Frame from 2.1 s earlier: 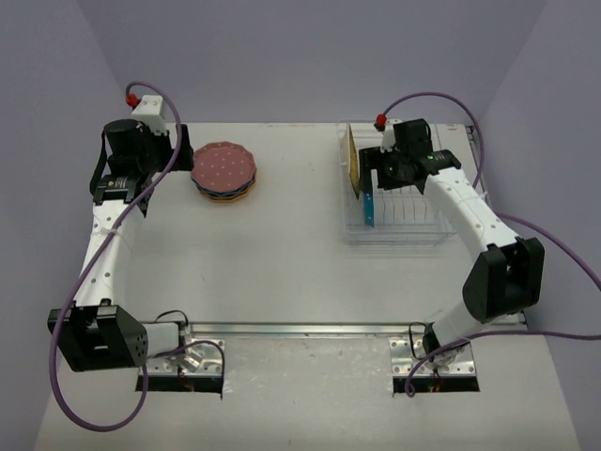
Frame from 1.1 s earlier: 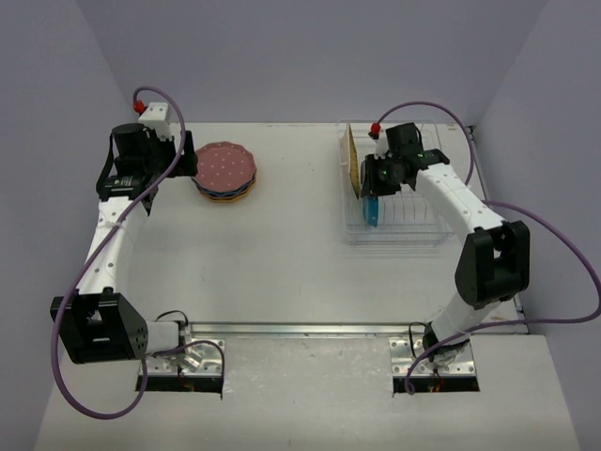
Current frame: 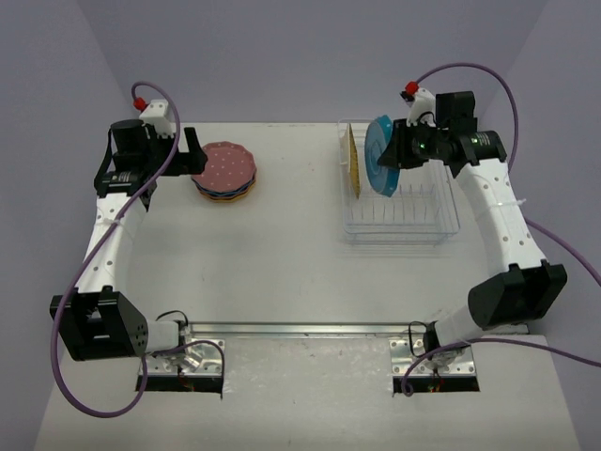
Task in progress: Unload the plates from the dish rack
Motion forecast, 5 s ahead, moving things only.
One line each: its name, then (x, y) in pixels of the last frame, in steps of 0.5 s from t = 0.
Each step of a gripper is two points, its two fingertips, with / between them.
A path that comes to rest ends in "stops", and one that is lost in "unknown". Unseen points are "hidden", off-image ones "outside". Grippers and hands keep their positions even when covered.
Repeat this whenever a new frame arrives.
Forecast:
blue polka-dot plate: (382, 156) (334, 198) (307, 226) (298, 238) (266, 209) (217, 156) (216, 159) (221, 163) stops
robot's left gripper: (173, 156)/(206, 158) (209, 160)/(234, 164) (261, 201)/(275, 211) (278, 239)/(279, 240) (259, 220)/(260, 220) (197, 161)/(200, 159) (198, 165)/(200, 163) (182, 162)/(198, 154) (142, 144)/(176, 140) (162, 148)/(197, 146) (171, 155)/(204, 152)
robot's right gripper: (380, 161)/(385, 160) (342, 213)/(344, 206) (328, 245)/(327, 241) (321, 253)/(319, 251) (324, 245)/(318, 237) (330, 237)/(325, 224) (335, 234)/(331, 218) (331, 195)/(340, 163) (348, 149)/(378, 130) (342, 154)/(366, 148) (342, 158)/(357, 156)

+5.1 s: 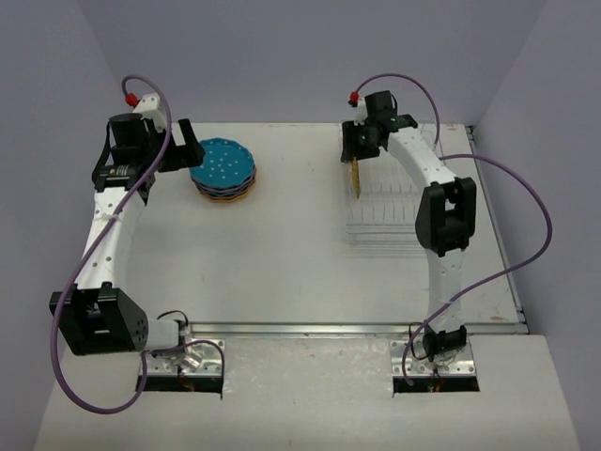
yellow bamboo-pattern plate: (354, 162) (355, 158) (360, 129) (340, 172) (318, 233) (309, 263) (306, 266) (300, 263) (285, 237) (239, 171) (215, 148)
robot's left gripper: (172, 154)/(204, 152) (173, 155)/(205, 152) (173, 157)/(206, 154) (209, 153)/(231, 158) (255, 210)/(265, 226) (256, 216)/(264, 232) (277, 245)/(281, 258) (279, 254)/(280, 257) (267, 234)/(267, 234) (200, 159)/(200, 159) (197, 155)/(197, 154)
robot's right gripper: (344, 158)/(356, 157) (353, 159)/(353, 159) (357, 129)/(358, 129) (347, 183)/(347, 183) (331, 238)/(331, 238) (330, 267)/(330, 267) (324, 273)/(324, 273) (319, 264)/(319, 264) (319, 257)/(310, 247) (321, 247)/(310, 236) (330, 249)/(321, 237)

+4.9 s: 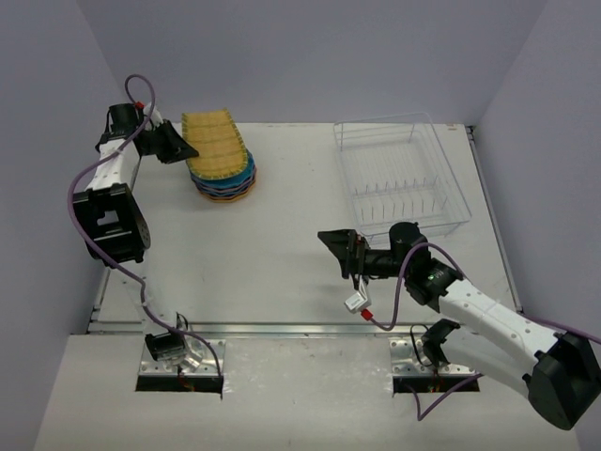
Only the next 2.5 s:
yellow bamboo-pattern plate: (215, 145) (218, 155) (225, 156) stops
robot's left gripper: (197, 153)/(198, 153) (205, 168)/(205, 168) (202, 168)/(205, 165) (184, 166)/(195, 158) (159, 141)/(188, 141) (188, 186)/(218, 198)
robot's right gripper: (328, 249)/(318, 237) (333, 248)/(323, 235) (334, 249)/(324, 235) (334, 249)/(324, 235) (342, 186)/(355, 149) (389, 202)/(422, 192)

